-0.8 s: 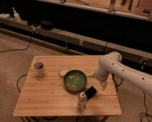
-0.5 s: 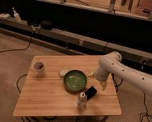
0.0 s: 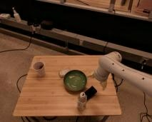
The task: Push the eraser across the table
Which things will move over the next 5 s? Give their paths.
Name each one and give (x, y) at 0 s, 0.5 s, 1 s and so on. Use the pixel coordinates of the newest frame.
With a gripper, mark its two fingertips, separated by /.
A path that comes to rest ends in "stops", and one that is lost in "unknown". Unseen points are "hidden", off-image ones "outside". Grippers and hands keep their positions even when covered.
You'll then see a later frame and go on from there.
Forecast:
robot's right gripper: (102, 89)/(88, 79) (102, 89)/(88, 79) (102, 89)/(88, 79) (102, 89)/(88, 79) (100, 93)/(86, 83) (101, 93)/(89, 85) (101, 90)/(98, 87) (103, 91)/(103, 90) (103, 90)/(103, 89) (100, 91)/(99, 90) (96, 91)/(95, 91)

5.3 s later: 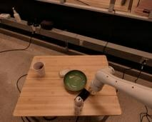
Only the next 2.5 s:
black eraser: (82, 96) (77, 98) (73, 102) (69, 106) (67, 110) (64, 114)
green bowl: (75, 81) (75, 81) (72, 80) stops
robot's right gripper: (91, 93)/(90, 92) (86, 95)/(85, 94) (80, 97)/(79, 97) (75, 100)/(74, 99) (71, 100)/(70, 100) (68, 106)/(67, 106)

